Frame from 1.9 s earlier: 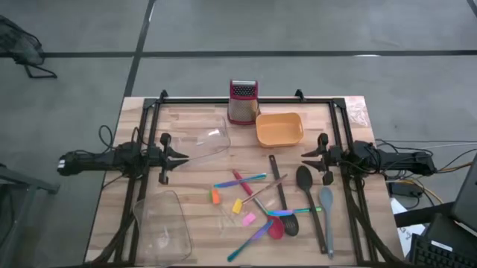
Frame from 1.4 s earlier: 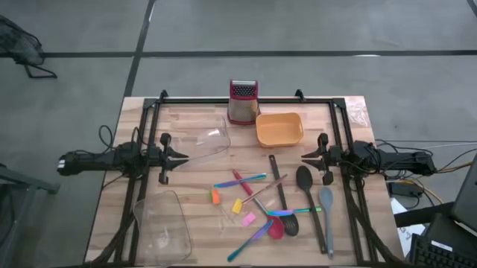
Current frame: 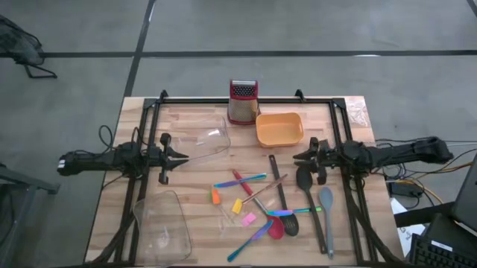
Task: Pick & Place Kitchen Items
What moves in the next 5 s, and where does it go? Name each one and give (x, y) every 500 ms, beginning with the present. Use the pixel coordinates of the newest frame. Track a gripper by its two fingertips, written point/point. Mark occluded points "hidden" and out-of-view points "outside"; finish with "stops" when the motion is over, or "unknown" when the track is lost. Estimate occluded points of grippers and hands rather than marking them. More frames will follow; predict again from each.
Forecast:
robot's right gripper: (292, 164)/(292, 159) (271, 178)/(271, 169) (258, 190)/(257, 182) (259, 198)/(257, 188) (264, 197)/(262, 187) (261, 195)/(260, 188) (261, 193)/(261, 190) (261, 193)/(260, 191) (261, 189)/(261, 187) (262, 172)/(262, 170) (267, 146)/(267, 144)

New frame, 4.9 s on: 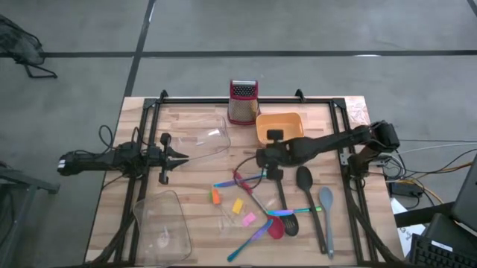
robot's right gripper: (267, 152)/(267, 150) (271, 127)/(272, 125) (273, 122)/(274, 120) (275, 125)/(276, 123) (275, 125)/(275, 124) (256, 141)/(257, 138) (251, 171)/(251, 162) (250, 180)/(250, 170) (248, 183)/(247, 176) (245, 182)/(244, 178) (243, 179)/(243, 178)

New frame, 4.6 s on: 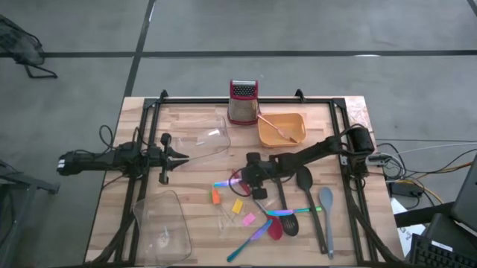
iridescent knife: (239, 180) (239, 180) (238, 179) (238, 179) (238, 179) (238, 179) (240, 166) (260, 136) (276, 125) stops
robot's right gripper: (244, 181)/(244, 178) (243, 179)/(243, 178) (245, 179)/(245, 177) (247, 181)/(246, 174) (247, 182)/(246, 175) (246, 178)/(246, 177) (248, 166)/(248, 165) (268, 140)/(269, 139) (282, 129)/(284, 127) stops

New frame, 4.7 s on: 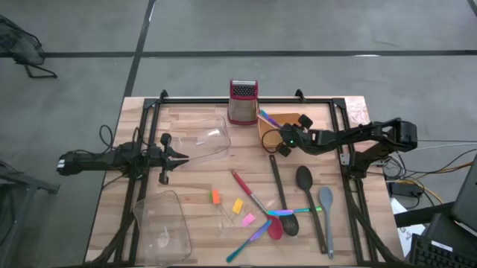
robot's right gripper: (284, 131)/(285, 129) (279, 132)/(280, 130) (275, 155)/(277, 151) (279, 178)/(280, 170) (290, 196)/(290, 187) (301, 212)/(300, 204) (303, 216)/(303, 210) (302, 216)/(302, 207) (299, 213)/(298, 207) (298, 212)/(298, 210) (295, 209)/(295, 207)

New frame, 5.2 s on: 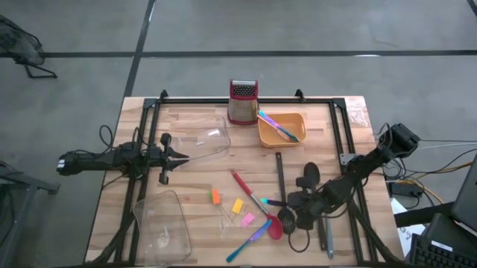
iridescent knife: (288, 205) (281, 190) (274, 171) (271, 149) (275, 134) (278, 123) stops
robot's right gripper: (291, 206)/(291, 203) (281, 193)/(281, 191) (273, 170)/(274, 168) (273, 148)/(274, 146) (278, 129)/(279, 127) (280, 124)/(282, 122) (283, 128)/(285, 126) (284, 130)/(286, 127) (283, 129)/(284, 128) (274, 135)/(276, 133) (269, 145)/(272, 140)

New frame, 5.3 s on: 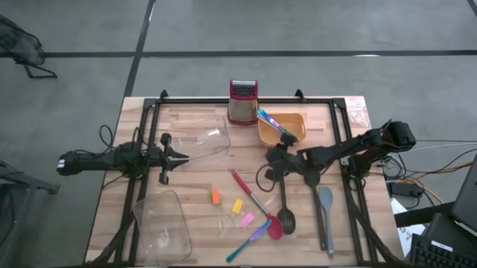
robot's right gripper: (265, 155)/(267, 149) (256, 177)/(257, 169) (253, 201)/(252, 191) (244, 235)/(241, 224) (245, 243)/(243, 233) (252, 247)/(249, 240) (250, 245)/(247, 238) (251, 241)/(249, 235) (251, 239)/(250, 236) (249, 237)/(249, 235) (249, 233)/(249, 231)

